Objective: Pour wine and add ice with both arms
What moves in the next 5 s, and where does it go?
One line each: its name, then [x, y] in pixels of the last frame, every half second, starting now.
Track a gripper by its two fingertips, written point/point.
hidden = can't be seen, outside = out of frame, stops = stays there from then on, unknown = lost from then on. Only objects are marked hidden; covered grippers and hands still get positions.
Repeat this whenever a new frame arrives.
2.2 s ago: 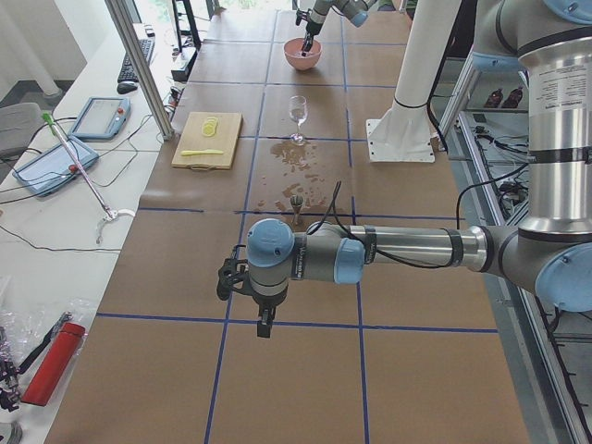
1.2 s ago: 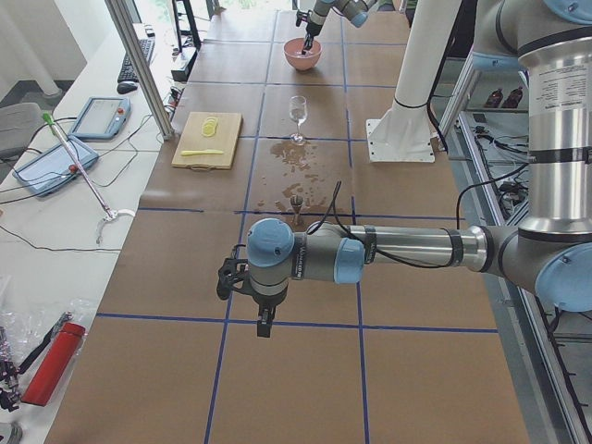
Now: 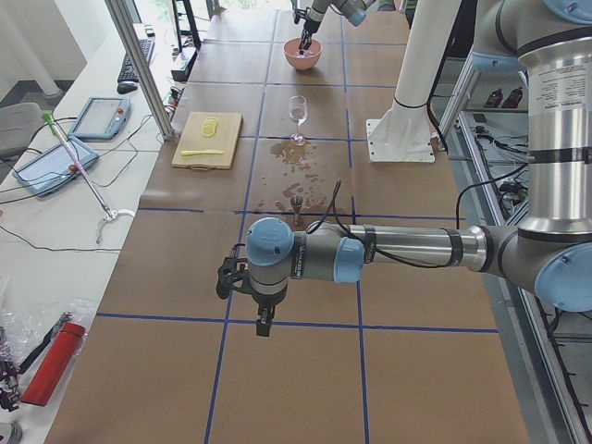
clear ice cube: [299, 55] [299, 55] [299, 55] [299, 55] [299, 55] [299, 55] [298, 54] [294, 50] [283, 43] [280, 49] [285, 67]
robot's right gripper: [302, 57]/[301, 52] [301, 58]/[300, 53] [301, 58]/[300, 54] [300, 59]/[299, 54] [299, 59]/[299, 54] [299, 59]/[299, 54] [299, 58]/[299, 56] [297, 51]/[297, 49] [287, 41]/[286, 39] [275, 48]/[275, 47] [283, 67]/[284, 65]

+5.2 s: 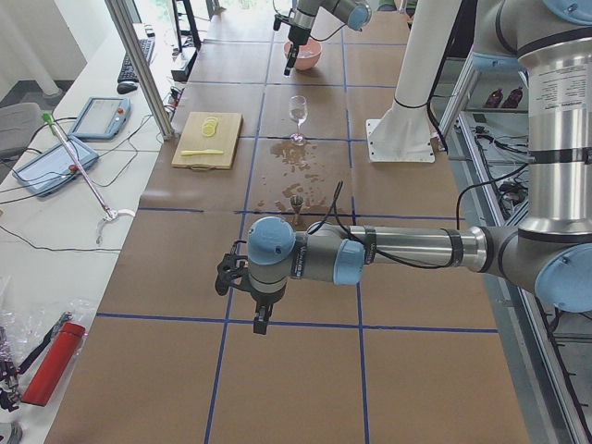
clear ice cube: [287, 76] [294, 85] [299, 93] [299, 97] [298, 106] [298, 117] stops
robot's left gripper: [262, 326]/[270, 292] [262, 326]/[270, 292] [262, 326]/[270, 292] [262, 326]/[270, 292] [262, 326]/[270, 292] [262, 326]/[270, 292] [261, 325]/[270, 291] [262, 324]/[270, 291] [266, 325]/[273, 292] [277, 327]/[284, 294] [279, 326]/[286, 293]
robot's right gripper: [287, 78]/[288, 76] [296, 90]/[296, 87] [300, 94]/[300, 92] [299, 98]/[300, 92] [297, 95]/[298, 85] [290, 70]/[289, 57] [290, 43]/[286, 31] [296, 21]/[291, 12] [308, 11]/[306, 3] [311, 5]/outside [313, 6]/outside

